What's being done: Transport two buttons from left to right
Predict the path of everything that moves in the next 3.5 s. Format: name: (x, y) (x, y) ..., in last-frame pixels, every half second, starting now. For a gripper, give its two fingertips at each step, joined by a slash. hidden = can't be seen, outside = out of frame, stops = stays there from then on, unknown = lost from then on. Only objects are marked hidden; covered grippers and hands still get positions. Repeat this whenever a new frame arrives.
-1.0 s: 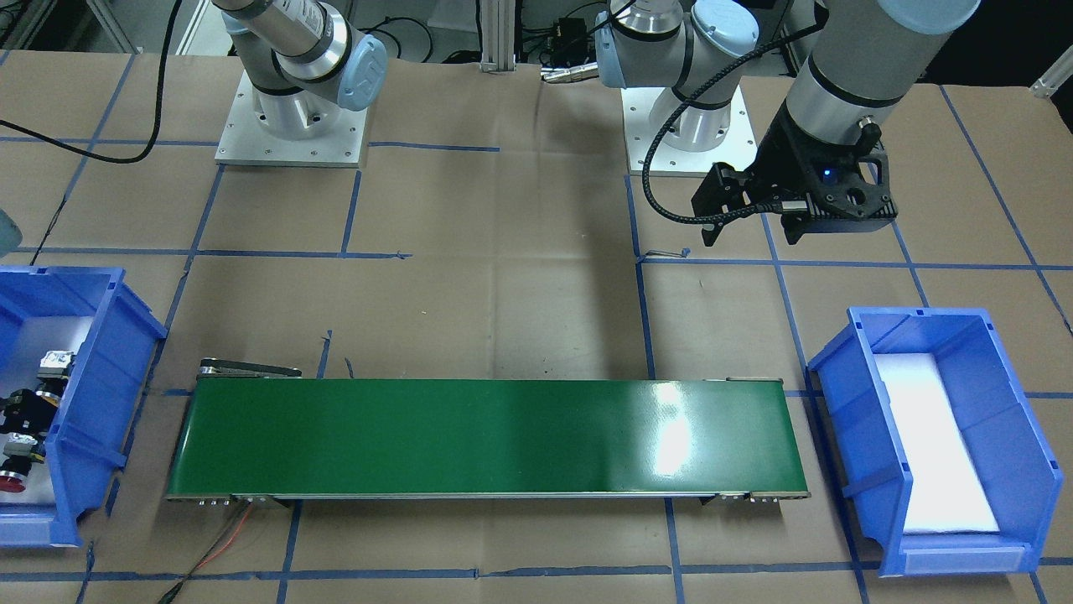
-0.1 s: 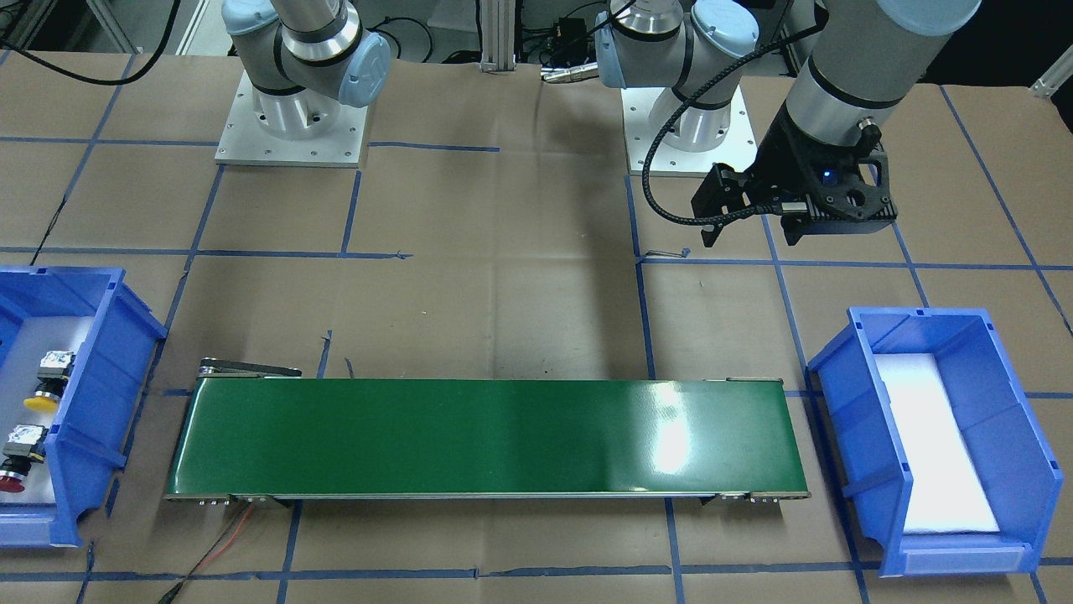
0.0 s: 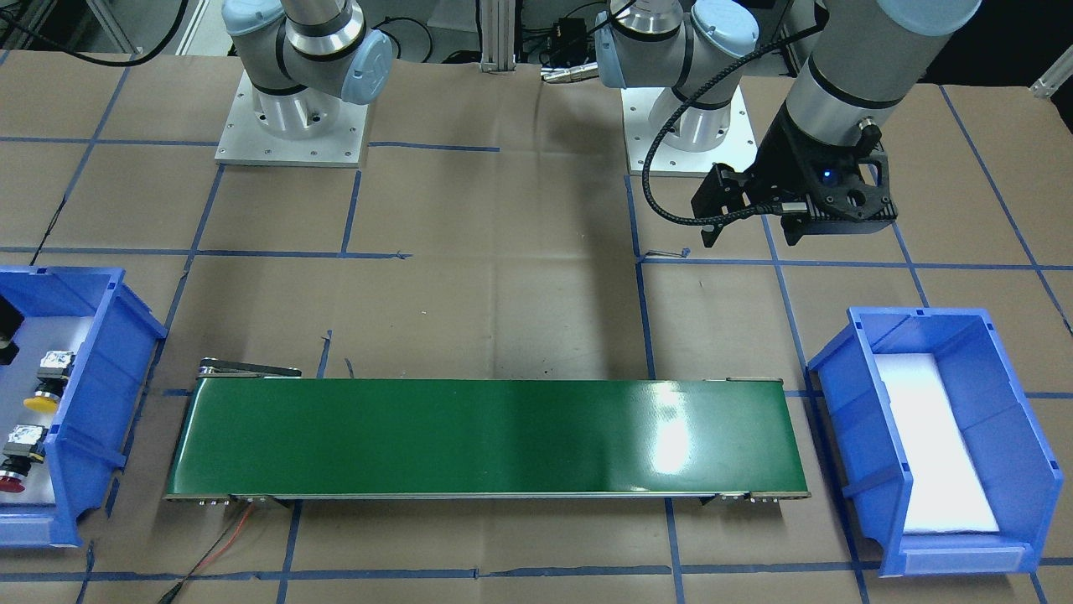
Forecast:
robot's right gripper: (14, 358)/outside (176, 239)/(94, 229) (271, 197)/(189, 189) (304, 197)/(223, 189) stops

